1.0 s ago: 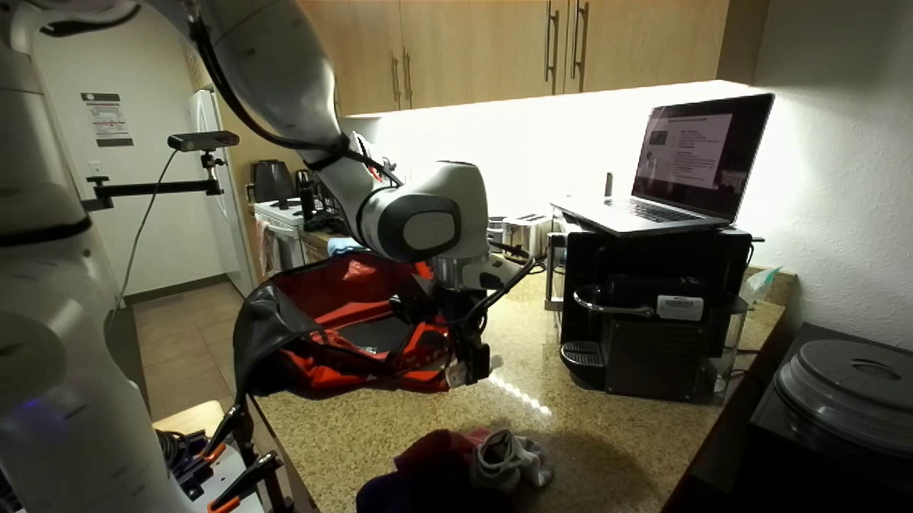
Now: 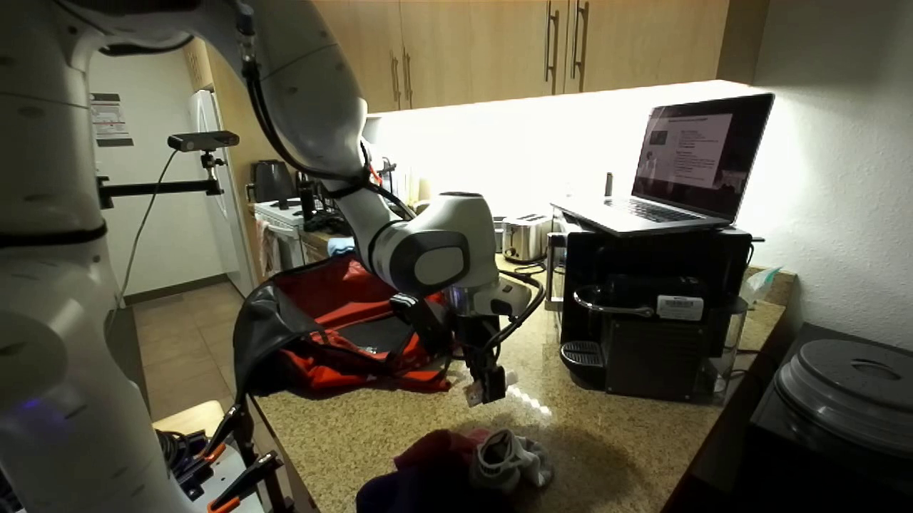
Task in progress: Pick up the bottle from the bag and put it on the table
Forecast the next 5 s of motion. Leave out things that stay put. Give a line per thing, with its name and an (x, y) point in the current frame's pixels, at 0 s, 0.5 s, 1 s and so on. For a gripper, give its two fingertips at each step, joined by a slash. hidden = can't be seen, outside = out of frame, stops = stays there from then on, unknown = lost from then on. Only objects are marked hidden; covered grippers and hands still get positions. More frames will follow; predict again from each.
small clear plastic bottle: (491, 388) (505, 396) (510, 409) (512, 418) stops
gripper: (488, 405)/(482, 395) (504, 412)/(498, 401) (514, 421)/(507, 410) (516, 421)/(501, 399) (500, 380)/(476, 357) (459, 340)/(432, 322) (429, 330)/(401, 312) (411, 331)/(383, 314) (421, 298)/(396, 282) (440, 290)/(417, 276) (451, 296)/(427, 282)

